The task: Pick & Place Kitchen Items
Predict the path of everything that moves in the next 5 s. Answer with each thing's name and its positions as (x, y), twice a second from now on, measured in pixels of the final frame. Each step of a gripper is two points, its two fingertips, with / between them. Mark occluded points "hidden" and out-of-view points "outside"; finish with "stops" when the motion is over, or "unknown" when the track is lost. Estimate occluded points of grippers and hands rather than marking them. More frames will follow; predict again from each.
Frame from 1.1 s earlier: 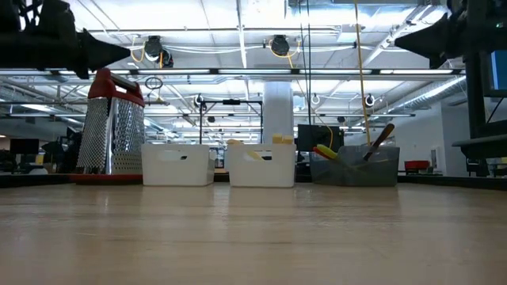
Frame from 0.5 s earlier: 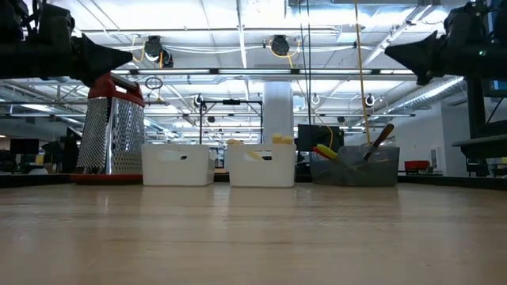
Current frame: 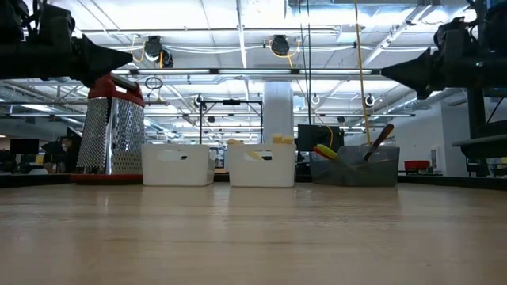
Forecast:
robot's right gripper: (385, 82)/(385, 82) (386, 97)/(386, 97) stops

